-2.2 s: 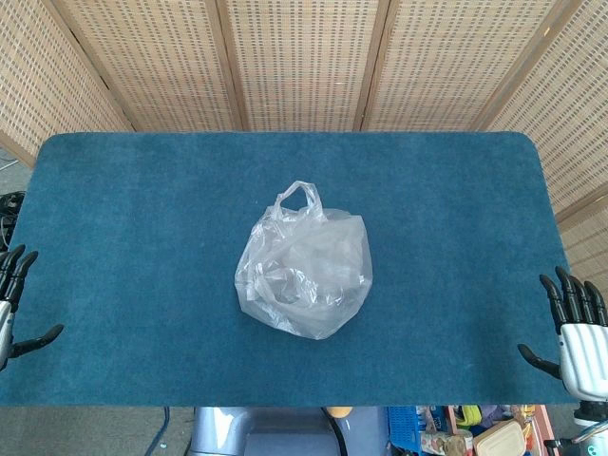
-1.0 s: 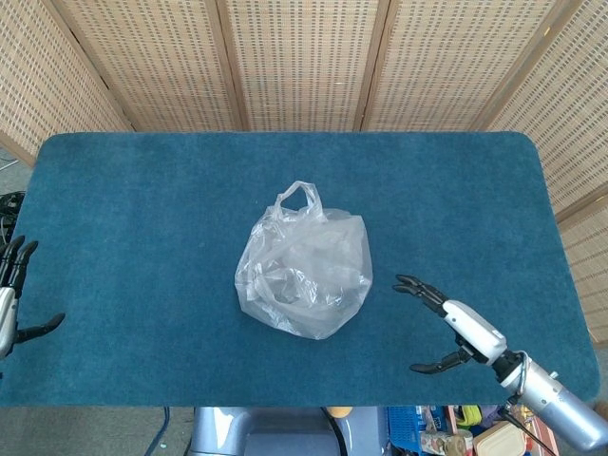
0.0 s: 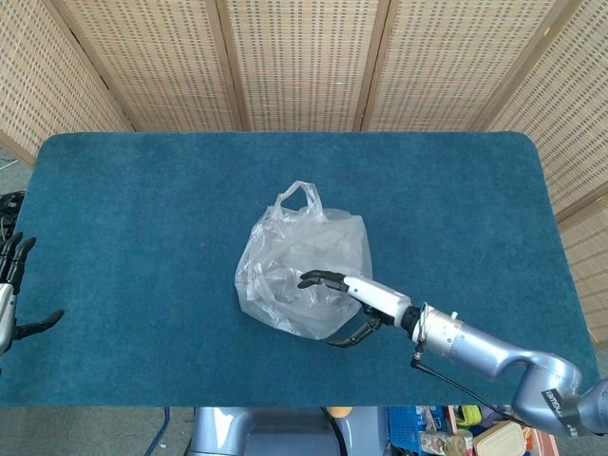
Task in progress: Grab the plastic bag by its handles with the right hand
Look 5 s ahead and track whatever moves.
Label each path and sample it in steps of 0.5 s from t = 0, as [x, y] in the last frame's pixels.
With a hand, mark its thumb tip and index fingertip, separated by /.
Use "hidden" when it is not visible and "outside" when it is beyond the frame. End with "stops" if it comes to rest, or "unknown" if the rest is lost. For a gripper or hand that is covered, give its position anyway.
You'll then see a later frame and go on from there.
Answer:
left robot hand: [64, 311]/[35, 238] [61, 308]/[32, 236] [59, 308]/[29, 236] [58, 308]/[27, 235] [56, 308]/[25, 234] stops
right robot hand: [327, 342]/[297, 286] [295, 325]/[271, 275] [288, 318]/[265, 273] [279, 324]/[260, 284] [263, 315]/[250, 275] [266, 308]/[250, 269] [264, 315]/[250, 282] [256, 313]/[247, 283] [265, 321]/[259, 290] [260, 327]/[251, 300] [255, 318]/[254, 302]

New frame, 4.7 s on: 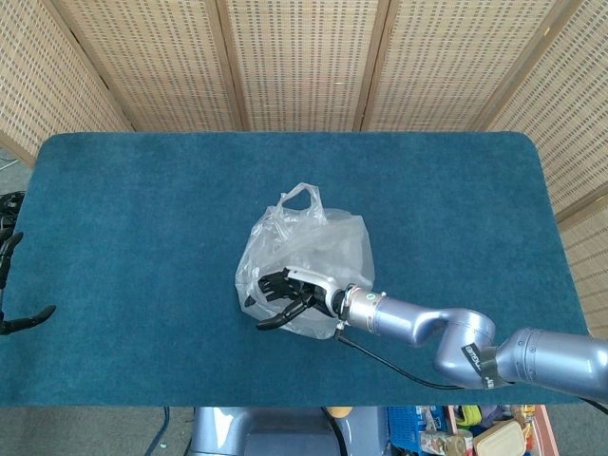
left robot hand: [55, 306]/[23, 233] [54, 305]/[21, 232] [57, 302]/[24, 230] [70, 287]/[44, 212] [115, 245]/[113, 174] [179, 217]/[199, 165] [242, 207]/[271, 178] [278, 210]/[299, 196] [280, 207]/[293, 199] [263, 203]/[273, 193] [238, 198]/[242, 195]
right robot hand: [257, 327]/[246, 304] [254, 313]/[259, 301] [260, 309]/[276, 299] [267, 307]/[293, 306] [275, 300]/[303, 304] [283, 287]/[309, 293] [289, 277]/[314, 284] [293, 269]/[318, 278] [296, 266]/[321, 276] [293, 269]/[318, 278] [289, 276]/[315, 282]

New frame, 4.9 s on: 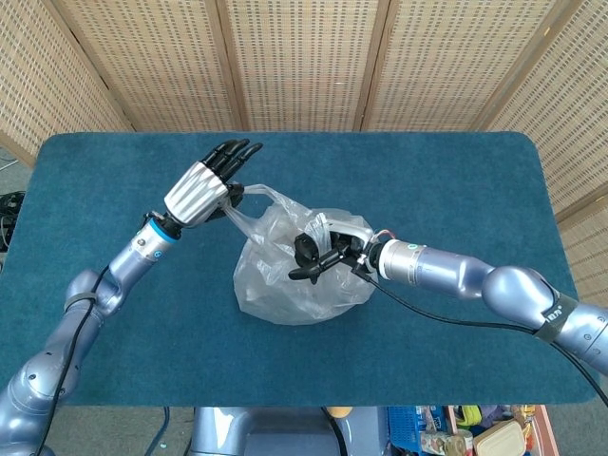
left robot hand: [237, 199]/[241, 195] [246, 192]/[244, 198] [257, 188]/[256, 157] [263, 185]/[264, 126] [268, 183]/[274, 126] [277, 182]/[291, 128] [280, 180]/[295, 125] [282, 179]/[296, 123] [284, 178]/[299, 120] stops
right robot hand: [289, 276]/[314, 282] [290, 277]/[317, 284] [291, 272]/[318, 279] [292, 258]/[316, 267] [293, 233]/[312, 239] [290, 219]/[304, 220] [289, 224]/[293, 222] [285, 223]/[279, 210] [280, 223]/[274, 201] [274, 228]/[271, 197] [268, 229]/[263, 195]

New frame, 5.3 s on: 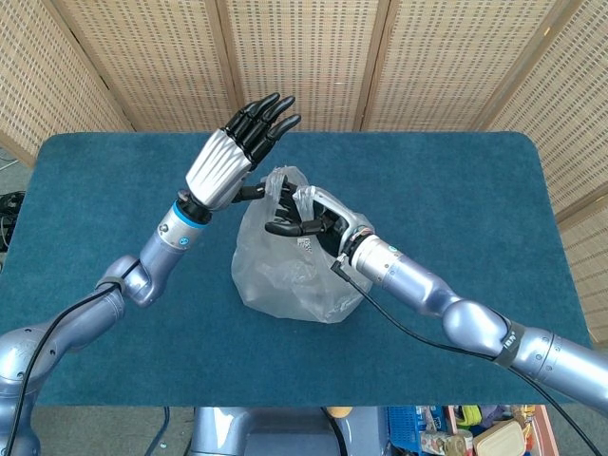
left robot hand: [287, 177]/[300, 116] [288, 177]/[301, 114] [291, 177]/[304, 114] [291, 176]/[304, 113] [287, 176]/[300, 112] [282, 176]/[295, 109] [275, 175]/[287, 105] [275, 175]/[287, 105] [277, 172]/[289, 104] [278, 167]/[284, 96] [279, 164]/[282, 91]
right robot hand: [265, 227]/[257, 193] [259, 227]/[250, 193] [253, 225]/[244, 188] [250, 217]/[242, 180] [252, 210]/[244, 171] [256, 205]/[247, 164] [258, 200]/[255, 159] [257, 204]/[253, 164] [252, 208]/[248, 173] [257, 198]/[245, 182] [261, 196]/[247, 189]

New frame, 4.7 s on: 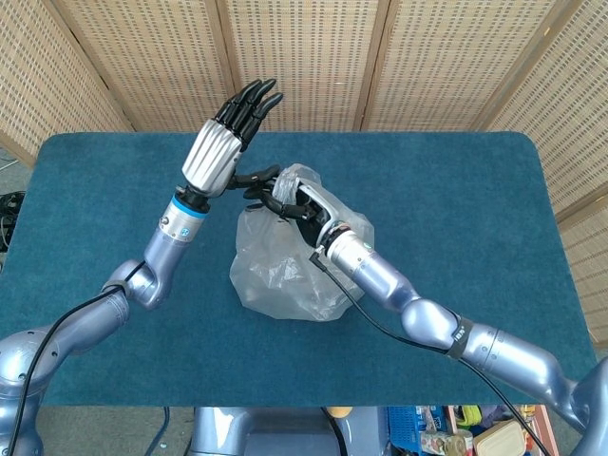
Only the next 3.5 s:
left robot hand: [279, 166]/[283, 94] [279, 162]/[281, 89] [272, 155]/[270, 78] [262, 153]/[253, 68] [244, 149]/[233, 62] [185, 152]/[164, 64] [86, 180]/[43, 95] [27, 238]/[0, 166]
right robot hand: [259, 194]/[246, 184] [261, 197]/[248, 193] [269, 192]/[257, 184] [281, 197]/[267, 192] [288, 199]/[274, 195] [294, 205]/[281, 200] [306, 215]/[294, 207] [307, 215]/[294, 207]

